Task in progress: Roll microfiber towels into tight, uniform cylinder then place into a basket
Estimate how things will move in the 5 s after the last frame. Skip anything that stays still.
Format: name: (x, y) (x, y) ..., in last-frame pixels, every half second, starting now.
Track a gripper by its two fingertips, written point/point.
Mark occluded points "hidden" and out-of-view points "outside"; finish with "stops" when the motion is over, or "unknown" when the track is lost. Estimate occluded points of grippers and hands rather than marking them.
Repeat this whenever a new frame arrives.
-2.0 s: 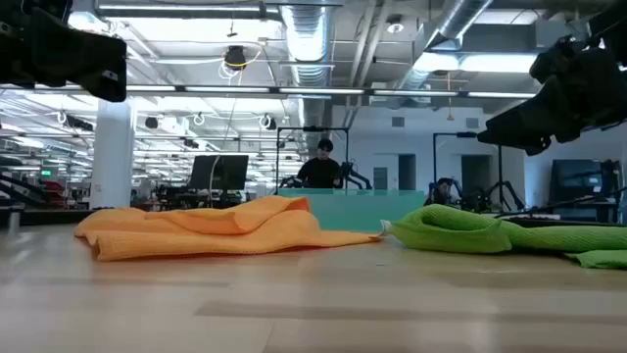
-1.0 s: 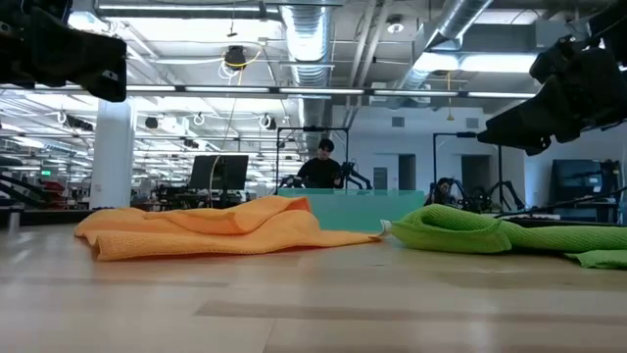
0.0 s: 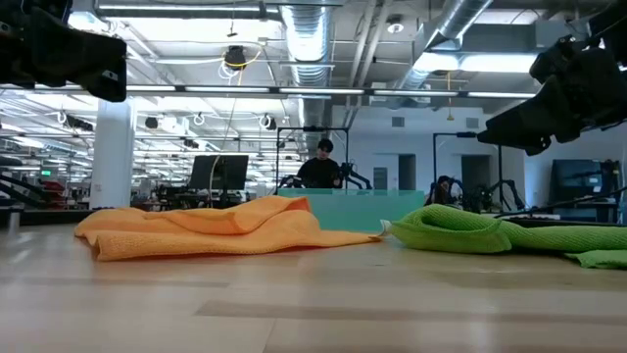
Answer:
left gripper: (124, 57)/(121, 56) (124, 57)/(121, 56) (124, 57)/(121, 56) (124, 57)/(121, 56) (124, 57)/(121, 56) (124, 57)/(121, 56) (124, 57)/(121, 56) (124, 58)/(121, 57) (127, 56)/(123, 55) (147, 65)/(139, 60) (152, 28)/(141, 25)

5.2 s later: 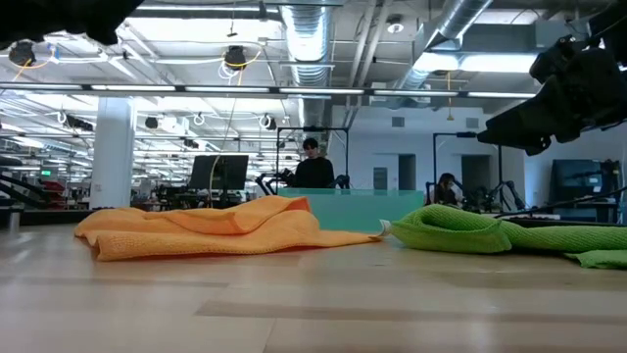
orange microfiber towel: (218, 229) (218, 229) (218, 229) (218, 229) (218, 229) (212, 230) (186, 230) (161, 230) (153, 229) stops
left gripper: (147, 0)/(137, 0) (146, 58)/(159, 56) (146, 117)/(181, 111) (145, 173)/(195, 164) (147, 218)/(180, 205) (134, 248)/(152, 233) (60, 219)/(67, 211) (0, 194)/(0, 193) stops
right gripper: (477, 137)/(486, 124) (477, 137)/(486, 124) (477, 137)/(486, 124) (477, 137)/(486, 124) (477, 137)/(486, 124) (477, 137)/(486, 123) (477, 137)/(485, 118) (475, 123)/(483, 97) (474, 47)/(487, 26) (454, 6)/(466, 0) (412, 32)/(424, 18)

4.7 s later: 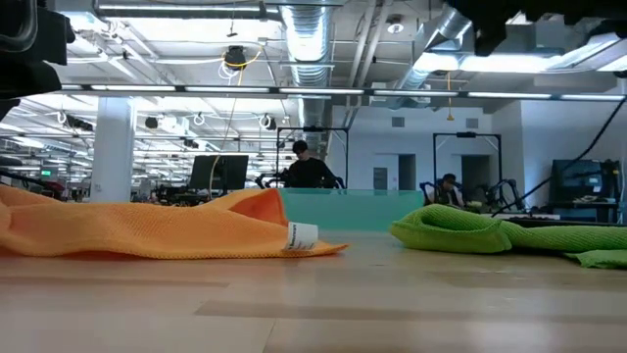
orange microfiber towel: (153, 229) (157, 230) (160, 231) (163, 231) (164, 231) (164, 231) (166, 231) (172, 229) (180, 209) (191, 128) (205, 99)
left gripper: (0, 190)/(0, 188) (0, 192)/(0, 190) (0, 198)/(0, 194) (0, 203)/(0, 199) (0, 208)/(2, 202) (0, 211)/(3, 204) (5, 215)/(12, 206) (17, 207)/(27, 196) (32, 151)/(41, 143) (69, 34)/(75, 30) outside
right gripper: (439, 0)/(451, 0) (395, 53)/(407, 29) (379, 71)/(383, 59) (363, 88)/(360, 89) (337, 151)/(343, 165) (322, 212)/(337, 235) (328, 231)/(338, 251) (333, 226)/(339, 237) (342, 170)/(350, 176) (351, 38)/(357, 43) outside

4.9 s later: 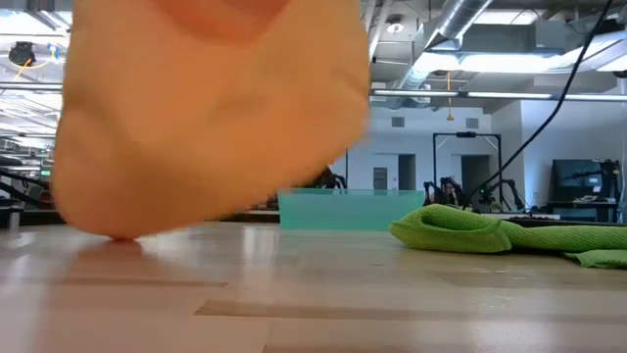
orange microfiber towel: (204, 98) (211, 105) (218, 112) (226, 118) (236, 119) (235, 126) (192, 162) (181, 206) (172, 203) (170, 206) (174, 214)
left gripper: outside outside outside outside outside (150, 31)/(156, 28) (64, 88)/(70, 84) (0, 174)/(0, 170) (28, 157)/(34, 153) (85, 153)/(92, 148) (109, 158)/(116, 153)
right gripper: outside outside outside outside outside (332, 16)/(337, 21) (345, 68)/(352, 74) (343, 133)/(351, 140) (323, 148)/(331, 153) (312, 165)/(318, 170) (305, 175)/(314, 181)

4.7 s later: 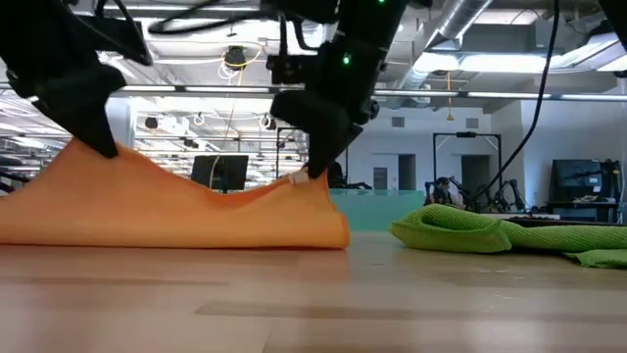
orange microfiber towel: (172, 210) (176, 216) (179, 223) (182, 226) (182, 227) (181, 227) (184, 229) (191, 233) (198, 236) (199, 240) (201, 243)
left gripper: (110, 157)/(117, 153) (108, 158)/(116, 154) (107, 159)/(115, 155) (109, 165)/(116, 159) (117, 171)/(126, 166) (148, 165)/(156, 160) (181, 172)/(190, 166) (203, 205)/(216, 199) (225, 237)/(241, 232) (159, 236)/(173, 233) (92, 235)/(105, 233)
right gripper: (308, 173)/(313, 177) (304, 177)/(314, 183) (300, 182)/(315, 189) (300, 184)/(314, 194) (327, 186)/(336, 195) (388, 176)/(394, 180) (426, 150)/(432, 153) (418, 137)/(422, 141) (409, 125)/(412, 128) (405, 123)/(409, 127) (401, 122)/(407, 126)

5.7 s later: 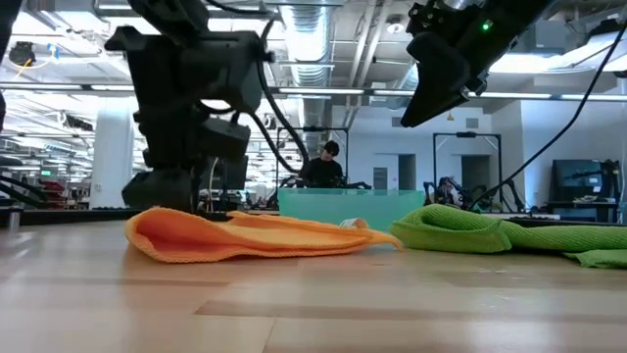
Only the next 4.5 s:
orange microfiber towel: (251, 235) (251, 235) (232, 237) (186, 240) (141, 243) (132, 243) stops
left gripper: (180, 226)/(192, 223) (202, 186)/(209, 182) (195, 193)/(209, 185) (119, 240)/(141, 233) (62, 211)/(96, 203) outside outside outside (45, 34)/(54, 28) (21, 90)/(33, 84)
right gripper: (401, 123)/(407, 126) (401, 123)/(407, 126) (399, 122)/(405, 126) (399, 122)/(405, 126) (391, 114)/(399, 118) outside outside outside (278, 8)/(285, 19) (260, 7)/(267, 18)

